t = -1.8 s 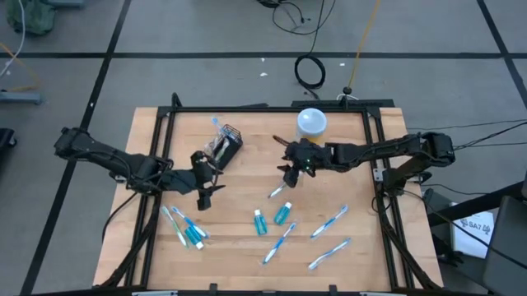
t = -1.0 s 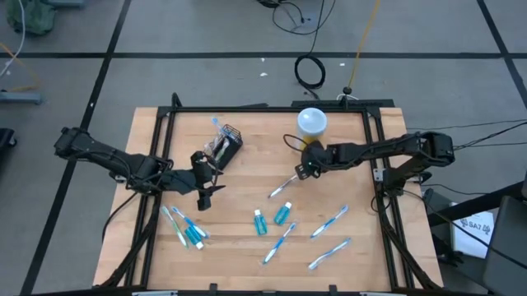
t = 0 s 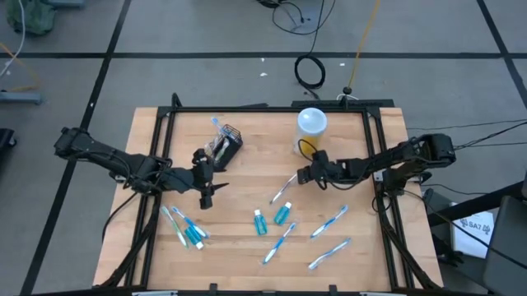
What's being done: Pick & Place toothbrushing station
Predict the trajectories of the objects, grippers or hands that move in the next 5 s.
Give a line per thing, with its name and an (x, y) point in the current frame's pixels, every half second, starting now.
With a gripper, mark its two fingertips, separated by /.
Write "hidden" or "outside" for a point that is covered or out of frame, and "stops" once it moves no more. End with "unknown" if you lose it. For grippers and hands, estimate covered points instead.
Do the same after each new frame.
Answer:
white and lilac toothbrush: (284, 188) (284, 189) (277, 179) (264, 176) (258, 181) (260, 180) (258, 174) (259, 170) (259, 171) (259, 164) (260, 167)
robot's left gripper: (228, 170)/(230, 183) (228, 170)/(230, 183) (228, 170)/(230, 183) (234, 168)/(237, 180) (256, 173)/(259, 185) (258, 177)/(260, 189) (259, 173)/(261, 184) (260, 175)/(260, 176) (259, 176)/(259, 177) (259, 169)/(259, 170) (263, 172)/(263, 174)
robot's right gripper: (299, 170)/(304, 170) (303, 169)/(304, 169) (281, 164)/(281, 164) (264, 164)/(264, 164) (260, 167)/(260, 167) (260, 167)/(260, 167) (260, 156)/(260, 156) (260, 156)/(260, 156) (261, 166)/(263, 159) (260, 171)/(263, 160) (251, 166)/(254, 156)

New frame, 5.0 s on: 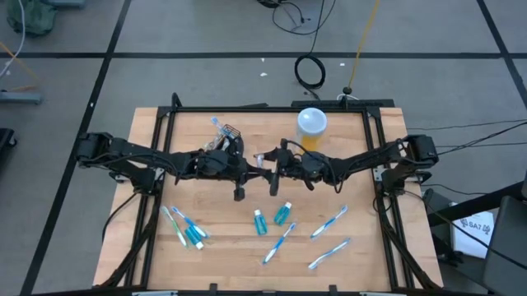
white and lilac toothbrush: (260, 167) (261, 167) (264, 170) (270, 171) (271, 169) (270, 166) (266, 160) (262, 153) (252, 145) (242, 137) (232, 129)
robot's left gripper: (263, 172)/(263, 174) (261, 174)/(261, 175) (259, 173)/(259, 178) (256, 156)/(258, 169) (269, 159)/(271, 171) (272, 158)/(273, 166) (273, 165)/(273, 166) (265, 149)/(265, 150) (241, 114)/(242, 115) (237, 120)/(238, 120) (234, 122)/(238, 125)
robot's right gripper: (251, 166)/(254, 156) (252, 167)/(252, 166) (253, 170)/(253, 169) (264, 168)/(264, 168) (262, 169)/(262, 168) (262, 169)/(262, 168) (262, 170)/(263, 168) (272, 165)/(274, 159) (279, 167)/(281, 160) stops

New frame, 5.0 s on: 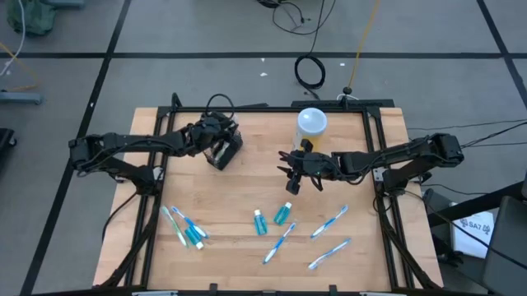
blue and white toothbrush: (189, 222) (189, 222) (189, 222) (189, 222) (189, 222) (189, 222) (190, 221) (193, 219) (195, 220) (210, 197) (217, 178)
robot's left gripper: (234, 122)/(238, 125) (230, 111)/(237, 118) (222, 159)/(224, 168) (198, 208)/(202, 214) (181, 218)/(188, 221) (177, 216)/(185, 217) (184, 202)/(191, 204) (181, 205)/(189, 206) (188, 202)/(196, 203) (209, 196)/(210, 196) (217, 179)/(217, 179)
robot's right gripper: (278, 166)/(280, 159) (278, 166)/(280, 159) (278, 166)/(280, 159) (275, 164)/(278, 157) (270, 151)/(273, 144) (270, 146)/(274, 139) stops

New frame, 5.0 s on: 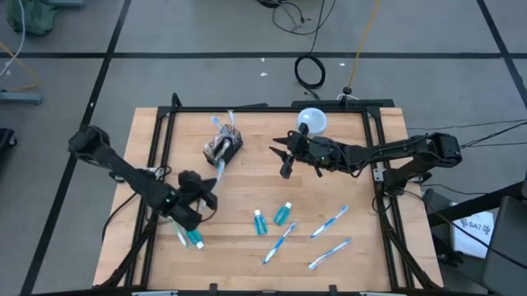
blue and white toothbrush: (217, 178) (214, 153) (230, 158) (246, 163) (250, 164) (252, 164) (253, 160) (253, 159) (253, 159) (251, 151) (251, 157)
robot's left gripper: (217, 179)/(217, 179) (214, 151)/(214, 151) (234, 140)/(234, 140) (250, 160)/(250, 160) (254, 162)/(254, 162) (253, 163)/(253, 163) (252, 153)/(252, 153) (255, 156)/(255, 156) (254, 156)/(254, 156) (247, 150)/(250, 157) (252, 147)/(256, 159)
robot's right gripper: (270, 146)/(273, 140) (270, 146)/(273, 139) (270, 146)/(273, 139) (250, 165)/(251, 158) (250, 172)/(249, 164) (252, 175)/(249, 164) (247, 174)/(245, 161) (246, 171)/(245, 163) (246, 169)/(245, 166) (247, 160)/(248, 158) (246, 166)/(246, 164)

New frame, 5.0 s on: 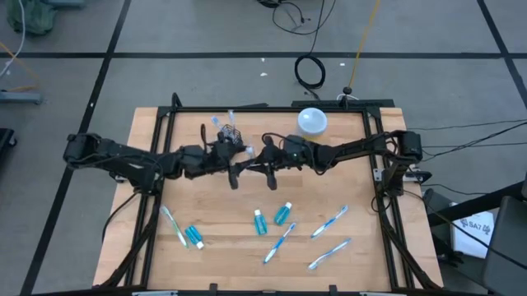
blue and white toothbrush: (251, 157) (251, 157) (251, 158) (226, 148) (211, 148) (212, 149) (218, 149) stops
robot's left gripper: (252, 147)/(256, 159) (253, 150)/(256, 158) (254, 156)/(255, 157) (233, 147)/(233, 147) (212, 145)/(212, 145) (213, 146)/(213, 146) (217, 146)/(218, 147) (219, 149)/(225, 154) (216, 139)/(223, 145) (209, 134)/(216, 140) (210, 138)/(218, 143)

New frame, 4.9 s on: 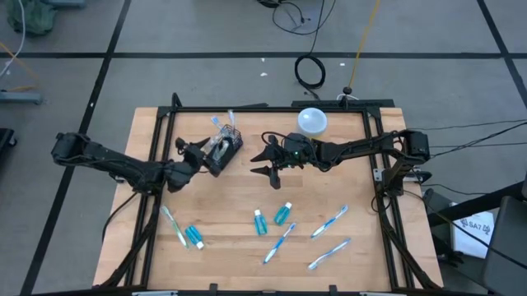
robot's left gripper: (211, 138)/(218, 144) (210, 134)/(218, 139) (207, 131)/(215, 136) (207, 130)/(215, 135) (212, 135)/(219, 140) (212, 135)/(219, 141) (206, 135)/(214, 141) (218, 162)/(222, 170) (225, 178)/(226, 186) (237, 185)/(239, 192) (235, 176)/(238, 184)

